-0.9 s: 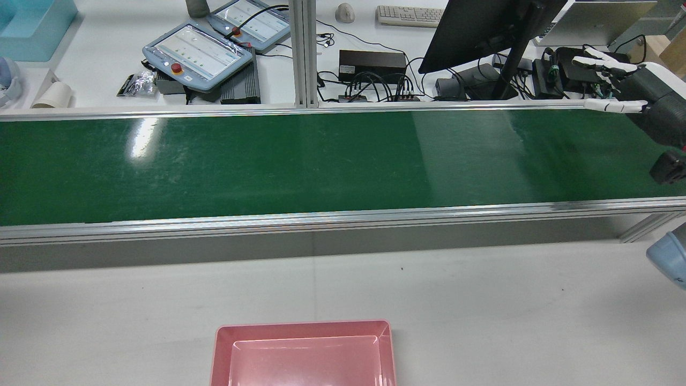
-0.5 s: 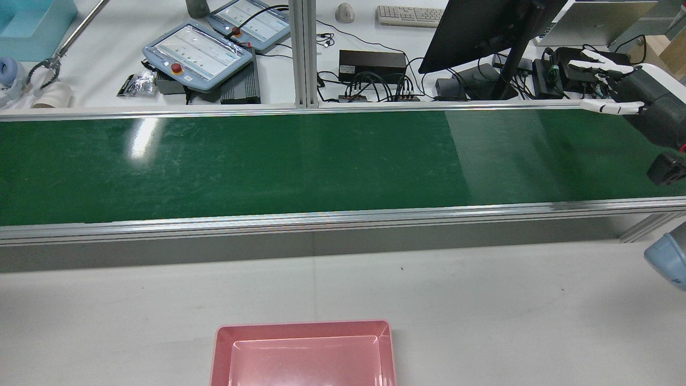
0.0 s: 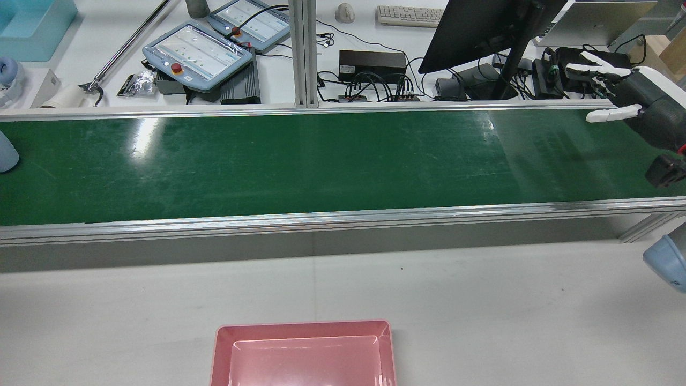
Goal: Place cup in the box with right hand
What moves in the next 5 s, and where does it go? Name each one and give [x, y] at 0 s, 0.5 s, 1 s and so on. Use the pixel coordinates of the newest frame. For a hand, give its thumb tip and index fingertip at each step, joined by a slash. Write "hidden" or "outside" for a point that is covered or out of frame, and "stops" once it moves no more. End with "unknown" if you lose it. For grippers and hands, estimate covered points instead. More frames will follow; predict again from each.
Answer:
light blue plastic cup: [1, 149] [37, 141] [98, 139] [161, 137] [223, 135] [282, 134] [336, 132] [386, 131] [441, 129] [494, 128] [545, 127]
black and white robot hand: [587, 118]/[567, 65] [581, 119]/[564, 72] [575, 123]/[557, 77] [573, 121]/[557, 75] [571, 120]/[556, 74] [570, 124]/[553, 77] [565, 128]/[548, 81] [554, 129]/[541, 83] [552, 136]/[535, 90] [549, 143]/[529, 97] [542, 148]/[522, 103]

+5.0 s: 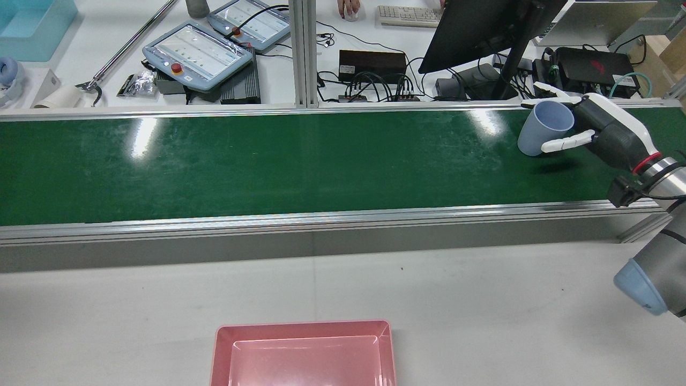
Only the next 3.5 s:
light blue plastic cup: [544, 128] [551, 123] [514, 110] [440, 171] [370, 293] hidden hidden hidden
black and white robot hand: [542, 148]/[522, 103] [534, 144]/[523, 113] [506, 141]/[480, 100] [432, 209]/[398, 167] [359, 332]/[321, 292] [340, 381]/[299, 336] [337, 383]/[295, 332] [334, 384]/[290, 327]

